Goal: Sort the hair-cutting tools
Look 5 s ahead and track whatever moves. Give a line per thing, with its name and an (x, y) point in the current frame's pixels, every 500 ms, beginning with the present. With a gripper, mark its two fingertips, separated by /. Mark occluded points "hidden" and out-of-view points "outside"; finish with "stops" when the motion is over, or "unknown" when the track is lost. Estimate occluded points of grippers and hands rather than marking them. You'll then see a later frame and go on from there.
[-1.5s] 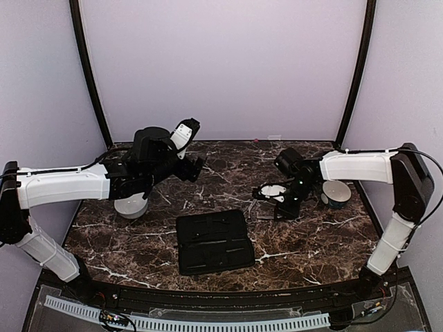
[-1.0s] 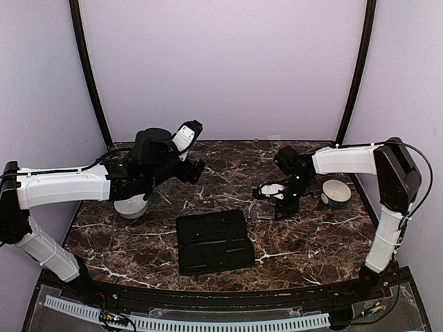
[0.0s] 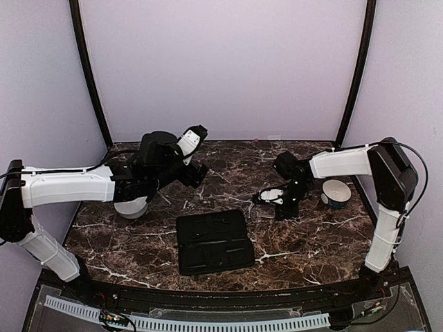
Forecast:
silver hair-cutting scissors: (278, 216) (270, 225) (262, 233) (254, 243) (250, 258) (248, 259) (238, 261) (226, 263) stops
robot's left gripper: (185, 147)/(209, 165) (193, 172)/(209, 183) (187, 248)/(188, 248) (191, 268)/(192, 269) (194, 276)/(194, 276) (188, 281)/(189, 281) stops
robot's right gripper: (278, 220)/(278, 216) (283, 222)/(283, 220) (268, 223)/(267, 220) (257, 244)/(256, 242) (257, 258)/(256, 256) (255, 257)/(254, 255) (245, 260)/(244, 257) (235, 262)/(234, 259) (228, 264)/(227, 262) (234, 261)/(232, 252) (254, 264)/(251, 253)

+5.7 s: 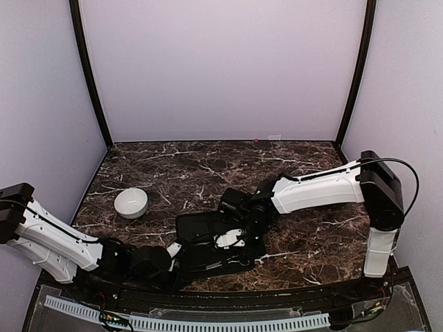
silver thinning shears: hidden hidden hidden hidden (251, 211) (251, 211) (251, 211) (251, 211) (251, 211) (250, 206) (246, 188)
robot's left gripper: (190, 280)/(190, 280) (190, 280)/(190, 280) (190, 280)/(190, 280) (188, 279)/(188, 280) (183, 242)/(197, 253) (229, 199)/(244, 208) (250, 197)/(259, 201) (250, 208)/(255, 210) (249, 209)/(252, 211) (253, 205)/(255, 206) (251, 183)/(253, 184)
robot's right gripper: (243, 261)/(242, 255) (236, 263)/(235, 258) (233, 265)/(232, 260) (234, 267)/(231, 256) (260, 216)/(262, 206) (276, 208)/(280, 199) (279, 201)/(284, 192) (280, 199)/(284, 190) stops

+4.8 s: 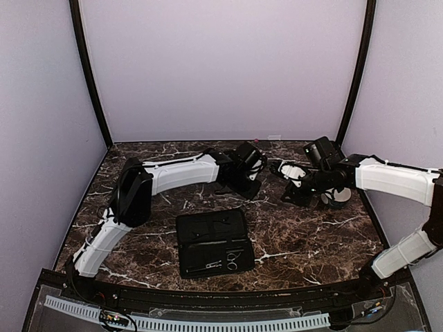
silver thinning shears: (248, 198) (241, 170) (192, 210) (175, 254) (172, 254) (171, 258) (177, 262) (182, 262) (195, 259) (200, 257) (201, 257)
robot's left gripper: (252, 192)/(254, 193) (245, 166)/(247, 167) (194, 208)/(196, 210) (177, 253)/(178, 256) (173, 252)/(173, 254) (175, 256)/(175, 259) (179, 261)/(179, 264) (185, 260)/(185, 263) (195, 256)/(195, 259) (203, 254)/(204, 257) (199, 244)/(201, 257)
robot's right gripper: (282, 199)/(287, 190) (283, 198)/(288, 189) (282, 199)/(287, 190) (282, 201)/(286, 192) (282, 202)/(286, 193) (281, 204)/(285, 194) (281, 205)/(285, 196) stops

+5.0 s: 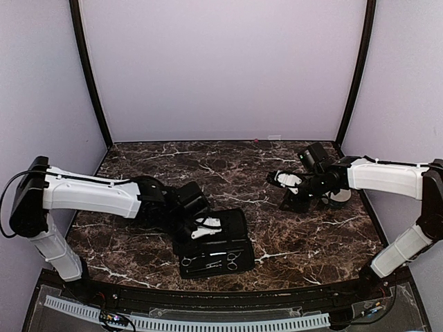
silver thinning shears: (201, 257) (201, 257) (201, 257) (202, 257) (206, 257) (209, 256) stops
robot's left gripper: (198, 242)/(200, 255) (180, 246)/(183, 258) (181, 251)/(183, 261) (185, 254)/(187, 261) (192, 253)/(194, 260) (197, 253)/(199, 260) (198, 252)/(200, 261) (198, 248)/(200, 258) (193, 194)/(204, 220) (176, 134)/(202, 151) (166, 143)/(193, 155)
robot's right gripper: (281, 208)/(285, 199) (280, 212)/(284, 202) (280, 212)/(284, 202) (280, 212)/(284, 203) (280, 212)/(284, 203) (280, 212)/(284, 203) (280, 213)/(284, 203) (281, 214)/(284, 204) (280, 203)/(283, 193) (270, 158)/(278, 142) (235, 190)/(243, 170)

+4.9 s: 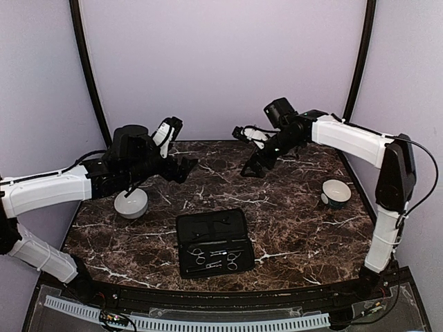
black zippered tool case: (215, 243) (215, 243) (215, 244) (217, 238) (226, 224) (230, 216) stops
silver hair-cutting scissors: (217, 265) (217, 265) (217, 265) (218, 260) (228, 243) (234, 234) stops
silver thinning shears: (213, 255) (213, 255) (213, 255) (215, 250) (224, 234) (228, 226) stops
robot's left gripper: (172, 146)/(197, 160) (159, 145)/(186, 154) (164, 146)/(186, 156) (164, 146)/(187, 156) (167, 150)/(188, 161) (168, 151)/(190, 162) (176, 158)/(196, 170) (194, 182)/(212, 191) (187, 189)/(205, 190) (198, 199)/(211, 198) (208, 199)/(215, 197)
robot's right gripper: (241, 175)/(252, 156) (228, 206)/(230, 192) (231, 214)/(231, 208) (237, 209)/(237, 208) (251, 188)/(251, 187) (253, 204)/(253, 202) (263, 249)/(261, 238) (265, 224)/(266, 209) (268, 196)/(275, 178) (266, 196)/(278, 174) (269, 198)/(282, 175)

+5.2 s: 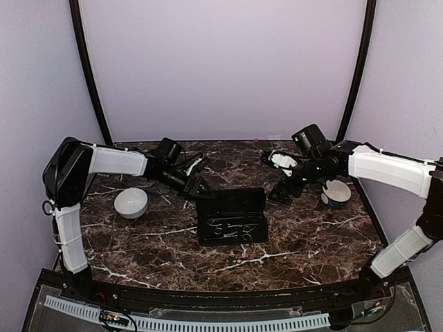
black zippered tool case: (231, 217) (232, 224) (233, 230) stops
robot's left gripper: (209, 200)/(215, 198) (216, 213)/(221, 212) (221, 230)/(227, 231) (219, 215)/(225, 219) (183, 183)/(189, 189) (188, 208)/(192, 217) (194, 219)/(196, 227) (192, 214)/(195, 224) (195, 216)/(197, 224) (197, 222)/(197, 222) (196, 221)/(196, 221)
robot's right gripper: (270, 197)/(283, 175) (271, 193)/(285, 171) (271, 192)/(285, 170) (266, 180)/(279, 158) (239, 227)/(237, 209) (241, 243)/(239, 232) (241, 244)/(239, 233) (241, 242)/(239, 232) (241, 242)/(240, 231) (242, 239)/(241, 230) (244, 237)/(243, 226)

